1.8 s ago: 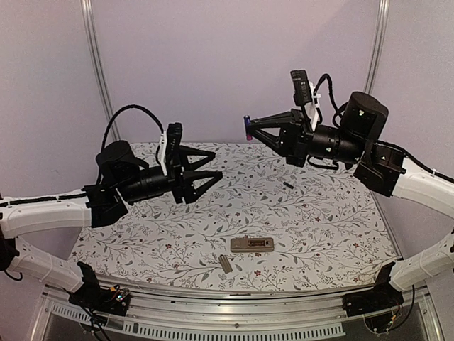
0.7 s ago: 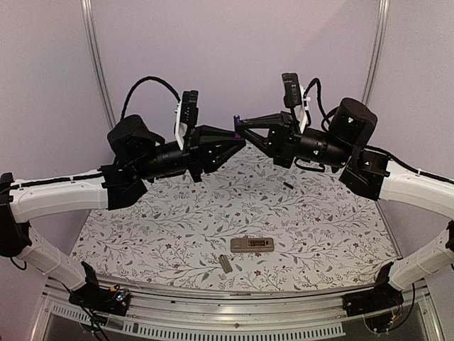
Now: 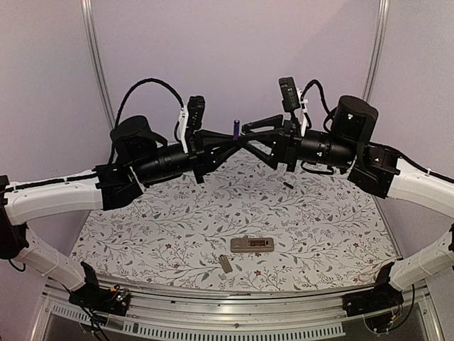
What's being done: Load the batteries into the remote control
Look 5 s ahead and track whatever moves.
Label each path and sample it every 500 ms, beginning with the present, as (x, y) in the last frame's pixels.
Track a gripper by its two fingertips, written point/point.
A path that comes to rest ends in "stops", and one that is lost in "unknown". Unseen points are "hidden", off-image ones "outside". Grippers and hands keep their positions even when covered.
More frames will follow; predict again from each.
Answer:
purple battery: (236, 131) (229, 140) (228, 145) (228, 150) (227, 132) (226, 134) (228, 137) (234, 151) (239, 166) hidden hidden
robot's left gripper: (240, 141)/(241, 143) (227, 149)/(229, 151) (228, 155)/(230, 157) (223, 152)/(234, 167) (211, 146)/(223, 167) (220, 136)/(227, 149) (226, 139)/(227, 140) (229, 152)/(231, 153) (233, 176)/(234, 177) (234, 180)/(235, 181) (233, 179)/(235, 182)
robot's right gripper: (238, 140)/(242, 129) (231, 129)/(242, 123) (223, 148)/(228, 146) (227, 146)/(228, 146) (229, 125)/(229, 124) (228, 127)/(228, 127) (229, 130)/(229, 129) (266, 137)/(272, 121) (245, 187)/(243, 164) (242, 181)/(241, 171) (241, 180)/(240, 176)

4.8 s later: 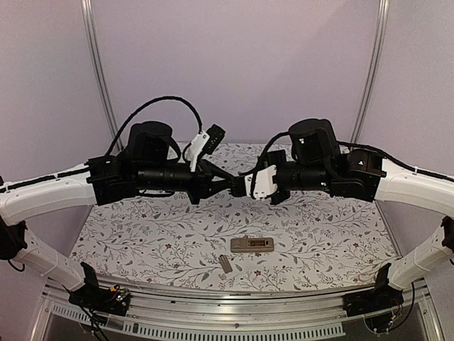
purple battery: hidden hidden (279, 216) (282, 218) (282, 217) (282, 216) (280, 215) (273, 212) (263, 211) stops
robot's left gripper: (234, 180)/(235, 181) (218, 175)/(234, 197) (220, 218)/(232, 240) (242, 229)/(247, 253) (243, 237)/(246, 255) (241, 240)/(243, 253) (235, 237)/(239, 258) (248, 204)/(255, 220) (256, 209)/(260, 219) (259, 213)/(260, 214) (260, 211)/(262, 214)
robot's right gripper: (241, 179)/(241, 176) (256, 192)/(256, 189) (283, 219)/(283, 217) (287, 221)/(287, 219) (286, 221)/(286, 218) (287, 218)/(287, 216) (286, 219)/(286, 217) (273, 216)/(273, 213) (267, 215)/(267, 212) stops

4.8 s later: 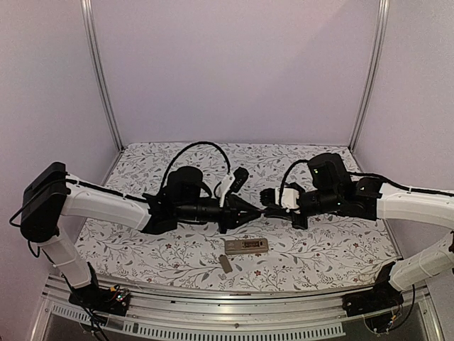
purple battery: (262, 212) (262, 213) (262, 215) (262, 213) (261, 212) (261, 218) (263, 227) hidden hidden hidden hidden
robot's left gripper: (259, 212)/(260, 215) (261, 211)/(261, 212) (257, 215)/(258, 216) (258, 211)/(258, 212) (258, 211)/(258, 212) (238, 203)/(248, 224) (206, 227)/(221, 238) (203, 235)/(217, 243) stops
robot's right gripper: (265, 215)/(265, 212) (265, 215)/(265, 212) (264, 211)/(265, 202) (264, 216)/(264, 208) (264, 214)/(264, 211) (271, 216)/(271, 214) (264, 235)/(264, 233) (262, 244)/(261, 242) (261, 243)/(261, 241) (259, 245)/(258, 243) (257, 245)/(256, 243)

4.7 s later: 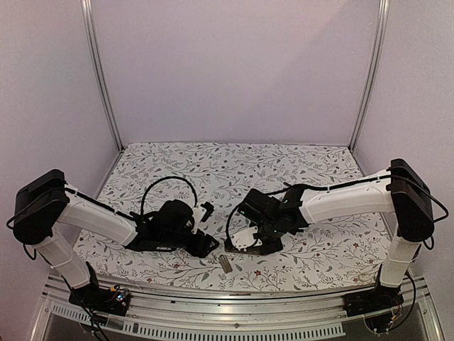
purple battery: hidden hidden hidden (252, 237) (259, 234) (265, 232) (269, 231) (268, 231) (268, 231) (264, 234) (260, 244)
gray battery cover: (226, 264) (226, 264) (226, 264) (225, 264) (223, 265) (221, 265) (216, 268) stops
robot's left gripper: (203, 235)/(218, 244) (207, 234)/(220, 244) (211, 229)/(220, 241) (226, 231)/(232, 249) (242, 228)/(245, 254) (237, 230)/(236, 255) (232, 238)/(231, 256) (233, 250)/(232, 264) (232, 245)/(235, 264) (226, 247)/(230, 267) (223, 245)/(227, 265)
robot's right gripper: (257, 244)/(256, 243) (257, 245)/(257, 243) (256, 245)/(256, 243) (259, 237)/(259, 235) (259, 238)/(259, 237) (272, 234)/(272, 233) (273, 234)/(274, 233) (273, 234)/(274, 233) (275, 234)/(275, 233) (268, 239)/(269, 237) (263, 246)/(263, 245)

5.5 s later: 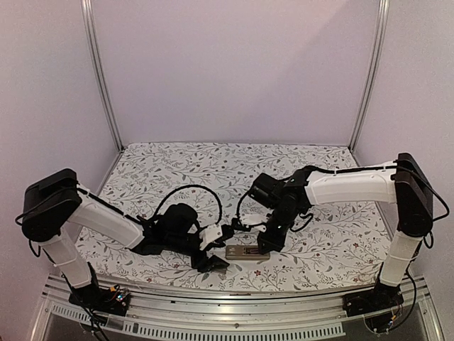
robot's left gripper: (224, 246)/(228, 265) (222, 245)/(226, 264) (224, 246)/(226, 265) (231, 251)/(232, 269) (243, 250)/(243, 268) (250, 250)/(251, 265) (249, 250)/(250, 264) (249, 245)/(250, 260) (228, 240)/(232, 264) (224, 237)/(229, 258) (230, 240)/(233, 259)
robot's right gripper: (261, 252)/(261, 251) (261, 254)/(261, 252) (260, 254)/(261, 253) (258, 254)/(258, 252) (257, 255)/(257, 253) (256, 255)/(257, 253) (253, 254)/(255, 250) (252, 252)/(254, 245) (259, 249)/(261, 240) (264, 234)/(269, 233) (269, 240)/(273, 240)

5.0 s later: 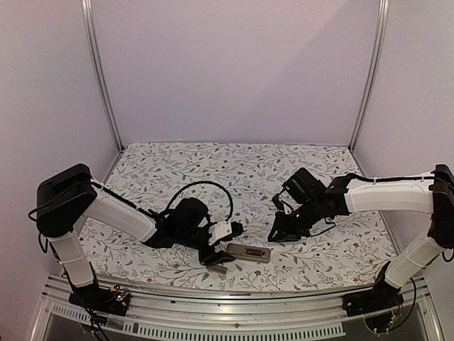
purple battery: (255, 252) (257, 253) (261, 254) stops
gray remote control: (248, 253) (250, 253) (254, 256) stops
robot's left gripper: (230, 240)/(233, 259) (232, 246)/(234, 262) (237, 252)/(240, 267) stops
robot's right gripper: (269, 240)/(273, 240) (270, 241)/(274, 242) (269, 246)/(273, 246) (271, 250)/(274, 250) (270, 252)/(271, 252) (268, 248)/(272, 249) (269, 251)/(272, 251) (269, 253)/(272, 254) (268, 254)/(269, 254) (268, 256)/(269, 256) (262, 258)/(266, 252)

